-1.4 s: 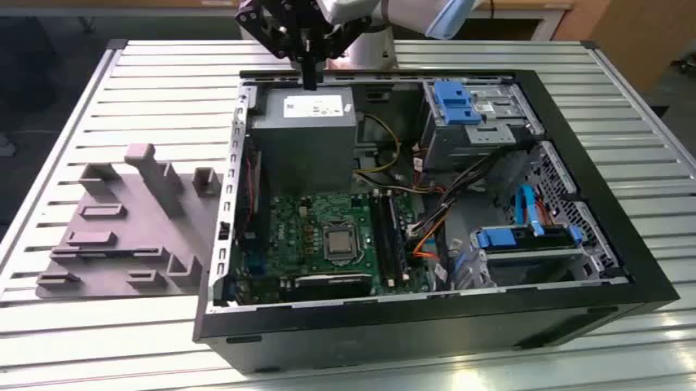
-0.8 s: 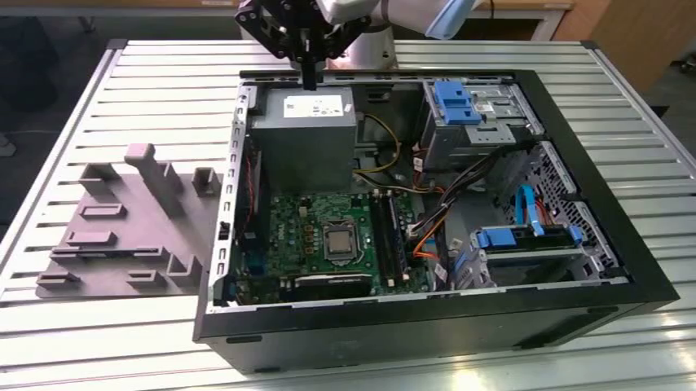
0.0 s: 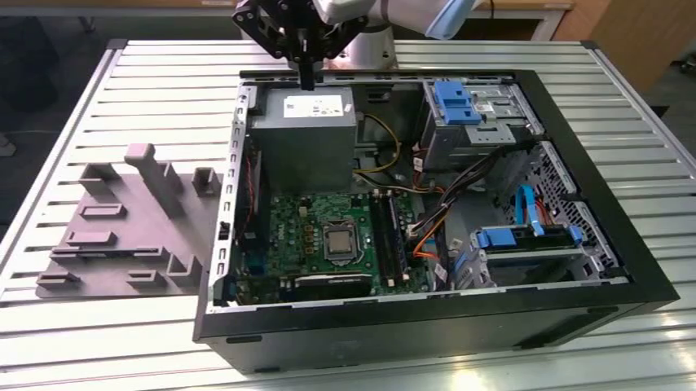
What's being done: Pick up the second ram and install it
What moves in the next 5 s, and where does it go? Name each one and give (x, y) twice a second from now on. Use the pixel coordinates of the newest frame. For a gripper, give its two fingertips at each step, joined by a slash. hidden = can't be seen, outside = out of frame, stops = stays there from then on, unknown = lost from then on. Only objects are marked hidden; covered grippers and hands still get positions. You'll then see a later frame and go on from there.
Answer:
gripper: (309, 90)/(309, 90) (308, 90)/(307, 90) (306, 90)/(306, 90) (305, 90)/(305, 90) (303, 90)/(303, 90) (302, 90)/(302, 90) (301, 90)/(300, 90) (299, 90)/(299, 90) (297, 90)/(297, 90) stops

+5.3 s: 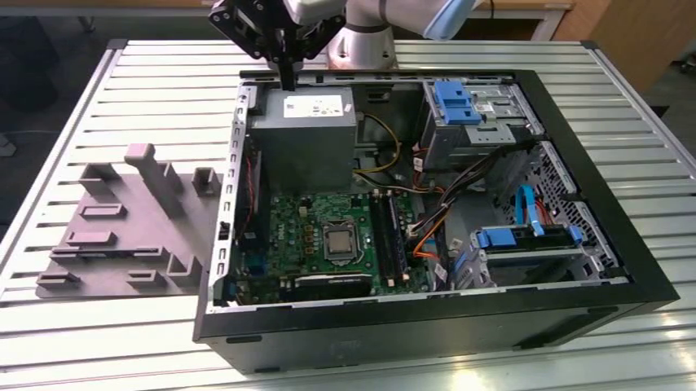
gripper: (291, 90)/(290, 90) (288, 90)/(288, 90) (287, 90)/(286, 90) (283, 90)/(283, 90) (280, 90)/(279, 90) (277, 90)/(277, 90) (275, 91)/(275, 91) (274, 91)/(273, 91) stops

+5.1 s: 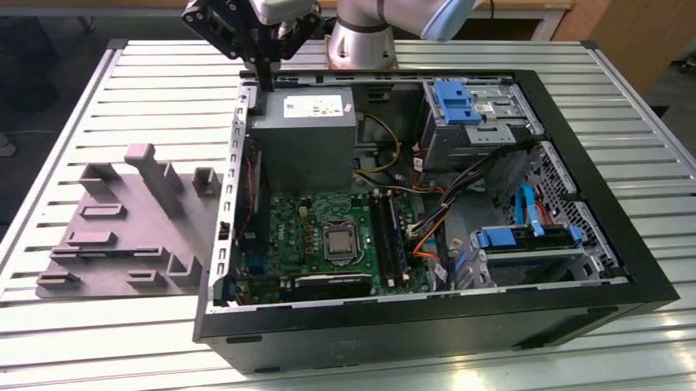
gripper: (269, 91)/(269, 91) (267, 91)/(267, 91) (265, 91)/(264, 91) (262, 91)/(262, 91) (259, 91)/(259, 91) (256, 91)/(256, 91) (253, 91)/(253, 91) (250, 91)/(250, 91) (247, 91)/(247, 91) (245, 91)/(244, 91) (242, 91)/(241, 91)

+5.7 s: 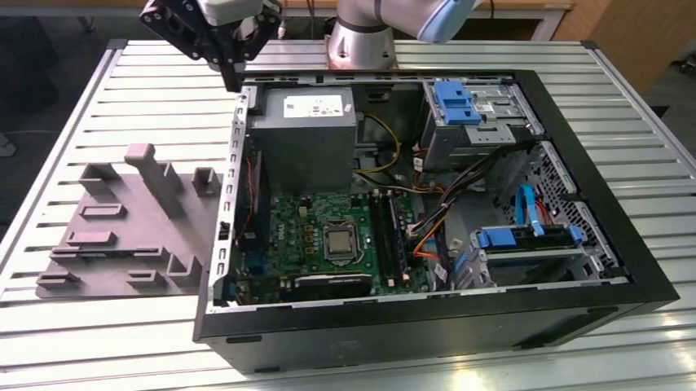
gripper: (237, 92)/(236, 92) (233, 92)/(233, 92) (231, 92)/(230, 92) (228, 92)/(227, 92) (225, 92)/(225, 92) (223, 92)/(222, 92) (219, 92)/(218, 92) (215, 93)/(214, 93) (211, 93)/(211, 93) (208, 94)/(207, 94) (204, 94)/(203, 94)

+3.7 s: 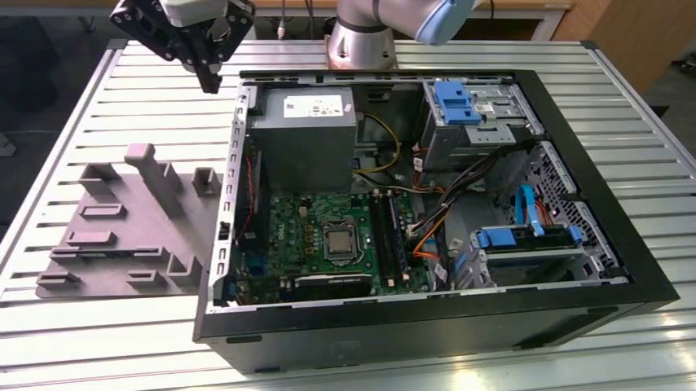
gripper: (213, 93)/(213, 93) (210, 93)/(210, 93) (206, 94)/(206, 94) (202, 94)/(201, 94) (198, 95)/(197, 95) (194, 96)/(194, 96) (190, 97)/(190, 97) (186, 99)/(186, 99) (183, 100)/(182, 100) (180, 102)/(179, 102) (177, 104)/(176, 104)

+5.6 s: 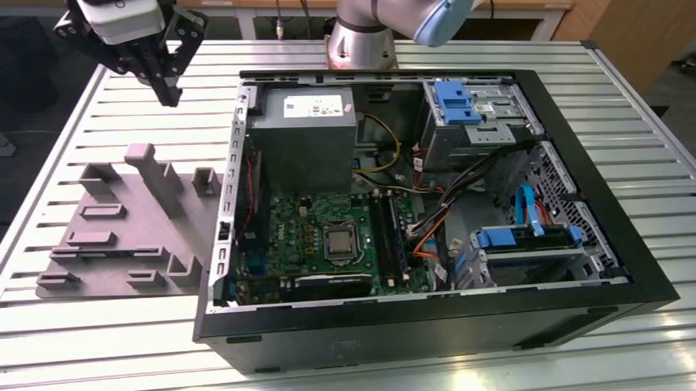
gripper: (173, 106)/(172, 106) (169, 108)/(168, 108) (164, 111)/(164, 111) (160, 113)/(159, 113) (156, 115)/(156, 115) (153, 117)/(152, 117) (150, 118)/(149, 118) (147, 120)/(147, 120) (145, 122)/(144, 122) (142, 123)/(142, 123) (140, 125)/(139, 125)

